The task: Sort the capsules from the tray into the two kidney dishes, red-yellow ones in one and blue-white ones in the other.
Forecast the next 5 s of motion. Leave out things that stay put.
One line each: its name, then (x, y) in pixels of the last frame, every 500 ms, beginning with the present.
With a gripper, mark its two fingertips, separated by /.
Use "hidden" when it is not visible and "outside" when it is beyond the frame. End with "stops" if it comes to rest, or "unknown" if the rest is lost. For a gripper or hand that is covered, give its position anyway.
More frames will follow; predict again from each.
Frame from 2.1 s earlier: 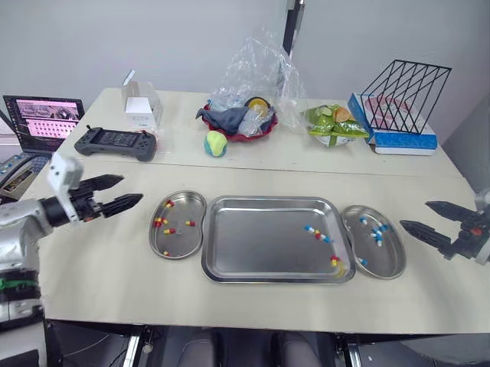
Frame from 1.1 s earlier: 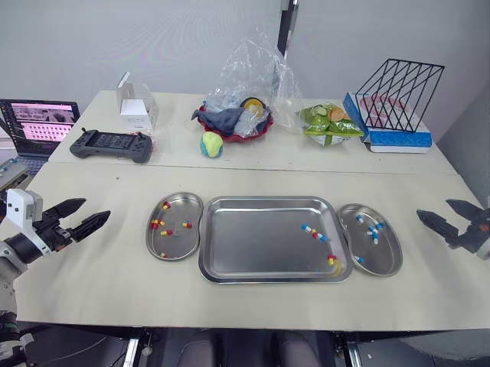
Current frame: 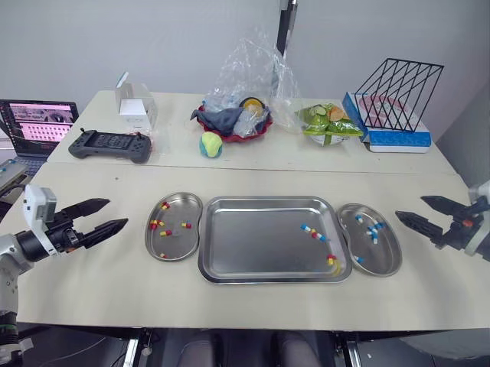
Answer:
blue-white capsule: (305, 228) (304, 228) (307, 229) (305, 228) (335, 224) (365, 219) (369, 230) (368, 242) stops
left gripper: (110, 200)/(129, 219) (129, 209)/(139, 237) (129, 226)/(139, 258) (132, 215)/(142, 248) (140, 211)/(150, 244) (148, 206)/(158, 239) (141, 198)/(154, 229) (123, 192)/(141, 218) (83, 196)/(112, 213) (85, 193)/(113, 209) (92, 193)/(117, 209)
right gripper: (420, 197)/(395, 212) (379, 203)/(358, 226) (313, 211)/(296, 235) (309, 220)/(296, 234) (337, 217)/(328, 227) (365, 215)/(361, 220) (394, 211)/(380, 219) (426, 206)/(400, 216) (462, 201)/(430, 207) (457, 205)/(426, 211) (455, 203)/(425, 209)

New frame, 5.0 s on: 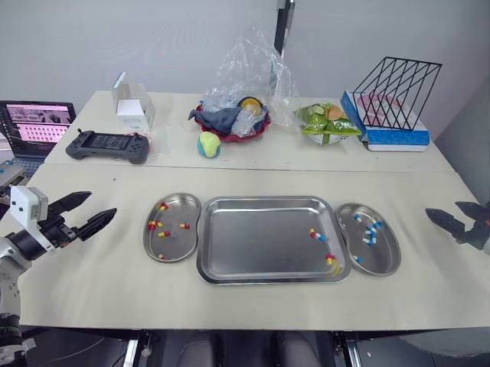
blue-white capsule: (367, 242) (369, 242) (371, 243) (374, 245) (373, 244) (376, 245) (377, 245) (377, 245) (377, 245) (374, 244) (373, 243)
left gripper: (92, 193)/(117, 209) (119, 204)/(132, 228) (187, 199)/(197, 227) (265, 190)/(275, 220) (308, 215)/(319, 246) (319, 224)/(326, 247) (320, 226)/(325, 243) (319, 227)/(323, 239) (318, 227)/(322, 237) (288, 208)/(291, 215) (216, 188)/(219, 193)
right gripper: (455, 203)/(425, 209) (386, 206)/(368, 227) (380, 215)/(363, 241) (388, 224)/(371, 253) (401, 228)/(377, 256) (409, 231)/(383, 257) (412, 228)/(384, 254) (413, 225)/(384, 250) (414, 222)/(384, 247) (407, 217)/(381, 243) (393, 207)/(372, 234)

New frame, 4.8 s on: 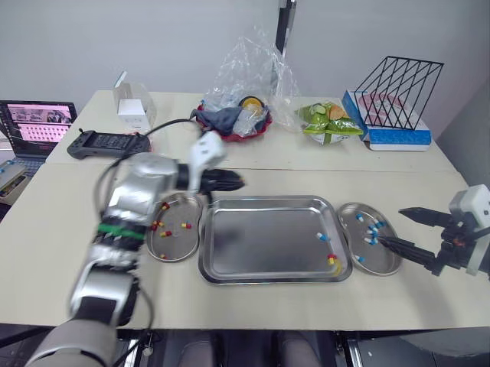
red-yellow capsule: hidden (176, 204) (178, 211) (179, 215) stops
left gripper: (242, 179)/(245, 184) (177, 202)/(180, 207) (123, 204)/(137, 217) (92, 206)/(112, 225) (96, 208)/(113, 230) (112, 207)/(124, 234) (142, 200)/(149, 233) (150, 200)/(157, 235) stops
right gripper: (398, 211)/(376, 238) (384, 202)/(367, 229) (422, 205)/(399, 225) (442, 207)/(416, 223) (438, 208)/(413, 223) (407, 211)/(386, 230) (337, 219)/(323, 241) (324, 228)/(317, 242) (320, 234)/(316, 244) (325, 236)/(322, 242) (331, 234)/(329, 240)

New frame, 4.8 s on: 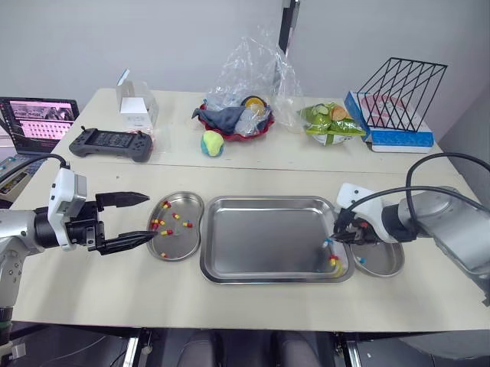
blue-white capsule: hidden hidden (369, 242) (369, 241) (369, 241) (369, 241) (368, 241) (371, 243) (362, 240) (349, 235) (349, 237)
blue-white capsule: (327, 242) hidden hidden hidden (316, 237) (310, 236) (307, 235) hidden hidden (382, 270) (382, 268)
left gripper: (150, 198)/(158, 233) (150, 202)/(158, 237) (149, 205)/(158, 241) (148, 205)/(157, 241) (147, 205)/(156, 241) (148, 203)/(157, 239) (148, 199)/(158, 236) (148, 198)/(158, 235) (135, 198)/(148, 231) (118, 198)/(134, 226) (95, 195)/(116, 218)
right gripper: (334, 233)/(331, 238) (326, 234)/(326, 244) (319, 235)/(321, 248) (317, 234)/(319, 247) (315, 233)/(318, 246) (309, 232)/(312, 244) (305, 233)/(306, 239) (336, 208)/(335, 213) (376, 199)/(366, 208) (421, 197)/(398, 211) (446, 204)/(418, 214)

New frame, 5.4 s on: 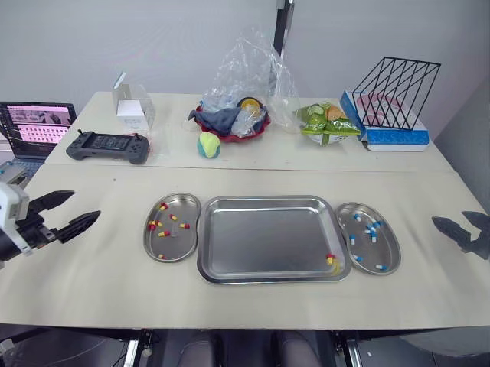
blue-white capsule: (352, 239) (356, 242) (361, 243) (364, 244) stops
red-yellow capsule: (173, 217) hidden hidden (184, 214) stops
blue-white capsule: (381, 267) (385, 270) (389, 271) (392, 273) stops
red-yellow capsule: (329, 258) (333, 260) (337, 262) (339, 262) (340, 263) (341, 263) (340, 263) (341, 263) (342, 263) (341, 261) hidden
rectangular steel tray: (274, 239) (278, 240) (281, 240) (283, 240) (284, 241) (284, 241) (284, 241) (285, 241) (285, 243) stops
left gripper: (75, 192)/(100, 212) (194, 193)/(207, 222) (303, 212)/(308, 246) (334, 242)/(341, 272) (334, 244)/(338, 264) (336, 247)/(340, 263) (342, 253)/(345, 271) (342, 255)/(345, 272) (342, 256)/(344, 268) (342, 258)/(344, 267) (343, 262)/(345, 269)
right gripper: (462, 212)/(431, 217) (428, 221)/(404, 237) (409, 236)/(387, 259) (419, 243)/(392, 265) (425, 242)/(397, 265) (430, 241)/(401, 264) (431, 241)/(402, 263) (432, 241)/(403, 263) (426, 238)/(400, 260) (421, 234)/(396, 256) (420, 230)/(394, 252)

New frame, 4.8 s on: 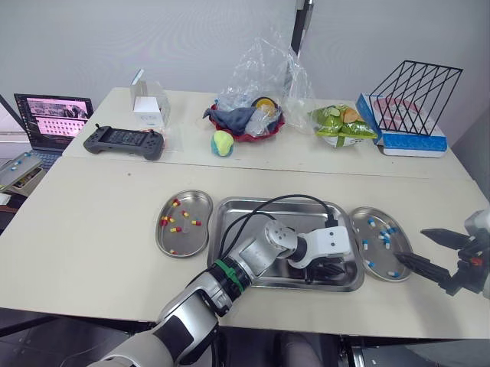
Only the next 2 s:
left gripper: (343, 260)/(345, 271) (337, 250)/(339, 255) (318, 213)/(321, 217) (198, 194)/(200, 198) (175, 194)/(185, 210)
right gripper: (420, 232)/(394, 254) (417, 227)/(391, 249) (410, 220)/(385, 243) (384, 209)/(366, 232) (381, 200)/(364, 222)

